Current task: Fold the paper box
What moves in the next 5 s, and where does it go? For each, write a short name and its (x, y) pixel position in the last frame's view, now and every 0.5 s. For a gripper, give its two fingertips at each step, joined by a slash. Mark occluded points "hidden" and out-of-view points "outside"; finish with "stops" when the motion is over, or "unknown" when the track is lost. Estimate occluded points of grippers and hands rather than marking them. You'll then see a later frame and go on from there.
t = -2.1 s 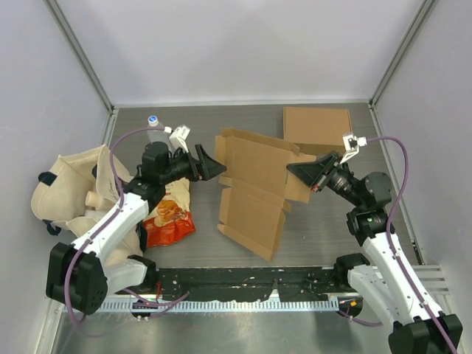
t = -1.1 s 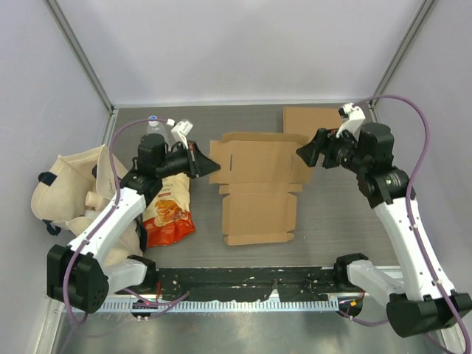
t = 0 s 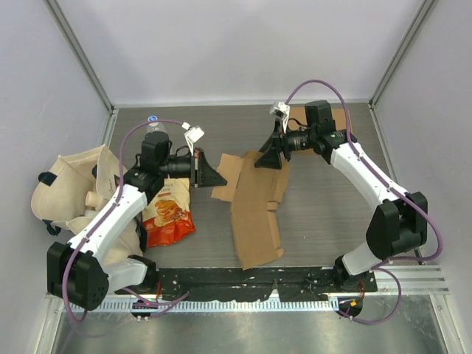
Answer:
unfolded brown cardboard box: (254, 204) (255, 206) (254, 200) (253, 199) (253, 199) (252, 198) (252, 195) (251, 195) (253, 193) (262, 208) (273, 207)
robot's left gripper: (226, 181)/(226, 181) (225, 182)/(226, 183) (205, 170)/(216, 170) (227, 131)/(231, 131) (241, 137)/(241, 137) (252, 147)/(253, 148) (205, 176)/(213, 177) (203, 175)/(205, 175) (223, 178)/(224, 178) (219, 177)/(234, 177) (235, 149)/(247, 149)
robot's right gripper: (255, 165)/(258, 153) (254, 165)/(256, 154) (253, 161)/(254, 160) (256, 157)/(256, 156) (257, 157)/(257, 157) (257, 155)/(257, 155) (257, 155)/(257, 155) (257, 155)/(258, 154) (257, 154)/(257, 154) (260, 167)/(260, 167) (264, 168)/(265, 167)

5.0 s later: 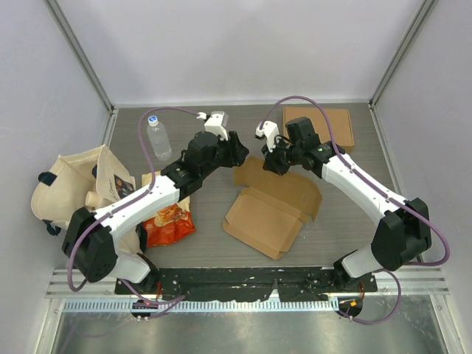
unfolded brown cardboard box: (273, 206) (273, 206) (269, 205) (266, 203) stops
robot's left gripper: (236, 149)/(248, 150) (242, 158)/(249, 159) (247, 162)/(247, 162) (234, 168)/(234, 168) (233, 164)/(233, 164) (236, 162)/(237, 162) (237, 163)/(237, 163) (211, 166)/(224, 165) (214, 179)/(222, 177) (229, 183)/(237, 182) (226, 187)/(237, 188)
robot's right gripper: (264, 168)/(265, 167) (263, 167)/(263, 166) (263, 166)/(273, 159) (272, 141)/(290, 154) (273, 151)/(276, 165) (273, 156)/(273, 164) (271, 161)/(271, 162) (272, 171)/(272, 171) stops

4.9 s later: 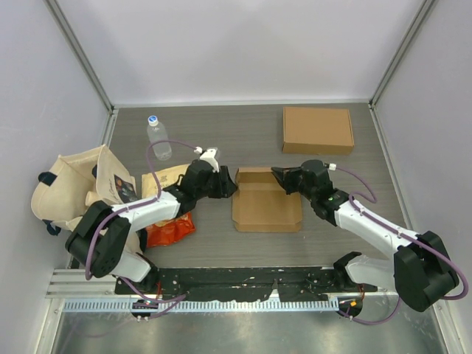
robot's left gripper: (226, 187)/(236, 187) (227, 181)/(239, 183) (224, 181)/(237, 184) (227, 180)/(240, 184) (232, 173)/(240, 177) (235, 172)/(237, 173) (237, 170)/(238, 170) (232, 176)/(247, 179) (220, 173)/(236, 171) (234, 171)/(240, 169) (227, 171)/(240, 169)
robot's right gripper: (273, 170)/(273, 170) (274, 170)/(274, 171) (272, 166)/(272, 167) (271, 165)/(272, 165) (270, 164)/(270, 165) (269, 165)/(270, 165) (271, 168)/(271, 169) (270, 169)/(270, 170) (269, 170)/(269, 171) (268, 170)/(270, 175) (274, 178)/(290, 185)

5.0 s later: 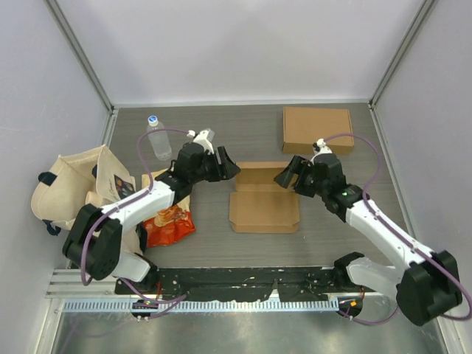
robot's left gripper: (226, 170)/(239, 169) (223, 180)/(237, 183) (231, 176)/(241, 179) (235, 169)/(236, 169) (233, 170)/(234, 171) (231, 171)/(232, 171) (230, 172)/(231, 172) (228, 173)/(229, 173) stops
robot's right gripper: (276, 179)/(293, 185) (299, 160)/(319, 165) (298, 157)/(314, 161) (288, 157)/(304, 162) (287, 164)/(304, 169) (282, 164)/(296, 170) (282, 164)/(287, 169) (284, 157)/(288, 165) (291, 185)/(292, 185) (297, 182)/(298, 182) (293, 176)/(293, 176)

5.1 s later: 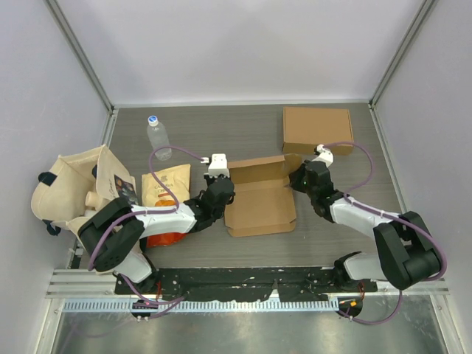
unfolded brown cardboard box: (260, 195) (257, 201) (256, 201) (255, 201) (254, 201) (254, 203) (260, 204) stops
robot's left gripper: (225, 175)/(226, 175) (226, 176)/(227, 176) (224, 176)/(225, 177) (223, 177)/(225, 177) (224, 178)/(225, 178) (225, 178)/(226, 178) (226, 185)/(232, 186) (223, 174)/(242, 181) (258, 167)/(271, 181) (255, 173)/(263, 183) (255, 173)/(263, 182)
robot's right gripper: (291, 176)/(291, 176) (285, 192)/(285, 192) (302, 173)/(315, 177) (297, 174)/(308, 173) (290, 179)/(291, 179) (279, 184)/(280, 184) (278, 179)/(278, 179) (278, 179)/(279, 180) (276, 180)/(276, 180) (282, 184)/(290, 185) (301, 179)/(316, 182)

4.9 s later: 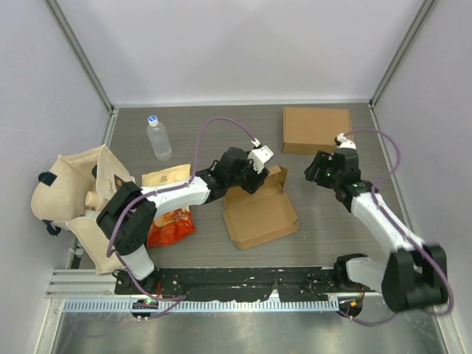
robot's left gripper: (255, 173)/(263, 182) (256, 173)/(264, 182) (256, 173)/(264, 182) (255, 173)/(264, 183) (259, 148)/(270, 154) (253, 161)/(263, 164) (255, 163)/(264, 166) (256, 164)/(264, 166) (259, 164)/(266, 166) (245, 157)/(248, 157) (259, 180)/(261, 180)
robot's right gripper: (306, 172)/(320, 177) (285, 181)/(298, 178) (276, 178)/(287, 173) (275, 177)/(287, 173) (309, 160)/(322, 162) (286, 172)/(295, 169) (274, 176)/(282, 172) (267, 174)/(272, 171) (267, 173)/(268, 172) stops

